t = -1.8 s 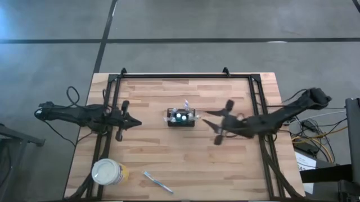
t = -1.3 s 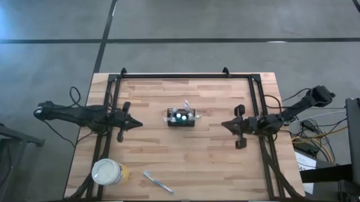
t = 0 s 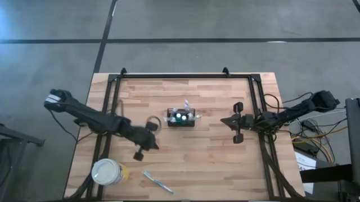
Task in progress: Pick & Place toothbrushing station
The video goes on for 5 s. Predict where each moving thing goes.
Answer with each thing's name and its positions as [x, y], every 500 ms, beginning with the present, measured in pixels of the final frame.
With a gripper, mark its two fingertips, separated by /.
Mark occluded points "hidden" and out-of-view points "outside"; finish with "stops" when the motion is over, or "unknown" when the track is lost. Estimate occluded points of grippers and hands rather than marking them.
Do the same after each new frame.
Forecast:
blue and white wrapped toothbrush: [158, 183] [158, 183] [158, 183] [163, 176] [170, 164] [171, 154] [169, 144] [170, 145] [172, 145] [171, 145] [174, 141]
robot's left gripper: [159, 147]/[159, 148] [158, 170]/[155, 176] [155, 178]/[152, 185] [158, 175]/[155, 181] [167, 160]/[167, 160] [168, 154]/[168, 155] [163, 139]/[163, 139] [165, 135]/[165, 135] [168, 136]/[168, 136] [167, 136]/[167, 139] [153, 135]/[153, 144]
robot's right gripper: [221, 120]/[221, 120] [221, 119]/[221, 119] [220, 120]/[220, 120] [219, 121]/[219, 121] [218, 122]/[218, 122] [204, 130]/[204, 130] [194, 140]/[194, 135] [181, 146]/[181, 135] [181, 143]/[181, 138] [181, 141]/[181, 140] [181, 143]/[181, 143]

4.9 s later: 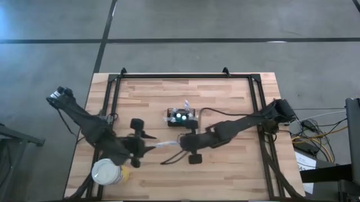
blue and white wrapped toothbrush: [171, 144] [187, 132] [176, 125] [165, 122] [165, 119] [165, 117] [159, 117] [151, 114] [150, 111] [144, 113] [142, 111]
robot's left gripper: [156, 136]/[155, 145] [144, 126]/[144, 128] [148, 123]/[148, 125] [154, 116]/[155, 129] [160, 109]/[163, 121] [164, 109]/[165, 112] [162, 114]/[162, 115] [150, 108]/[150, 109] [157, 107]/[157, 108] [146, 110]/[146, 111] [144, 113]/[144, 114]
robot's right gripper: [181, 143]/[181, 142] [187, 135]/[187, 135] [176, 127]/[177, 126] [167, 123]/[168, 122] [168, 118]/[168, 117] [168, 118]/[168, 117] [169, 129]/[170, 123] [181, 144]/[181, 138] [210, 136]/[210, 136] [223, 130]/[223, 130] [228, 125]/[228, 125]

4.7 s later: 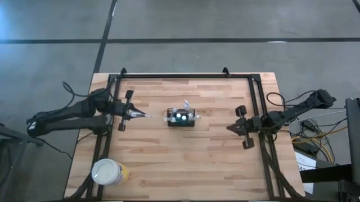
blue and white wrapped toothbrush: [140, 114] [143, 108] [159, 108] [170, 108] [172, 110] [174, 111] stops
robot's left gripper: [144, 112]/[143, 113] [147, 107]/[147, 108] [166, 100]/[166, 101] [174, 105]/[174, 106] [175, 106]/[174, 107] [178, 108]/[178, 109] [176, 103]/[176, 110] [175, 103]/[175, 108] [174, 107]/[174, 107] [172, 107]/[172, 109] [167, 101]/[167, 107]

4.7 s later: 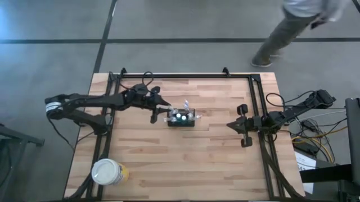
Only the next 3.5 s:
robot's left gripper: [172, 104]/[172, 108] [160, 101]/[159, 108] [138, 107]/[138, 107] [138, 112]/[138, 112] [138, 110]/[138, 110] [141, 113]/[141, 113] [143, 112]/[143, 113] [143, 109]/[143, 110]
robot's right gripper: [227, 125]/[227, 125] [227, 125]/[227, 125] [225, 121]/[225, 120] [231, 109]/[231, 109] [231, 112]/[231, 112] [229, 110]/[229, 110] [228, 107]/[228, 107] [229, 106]/[229, 106]

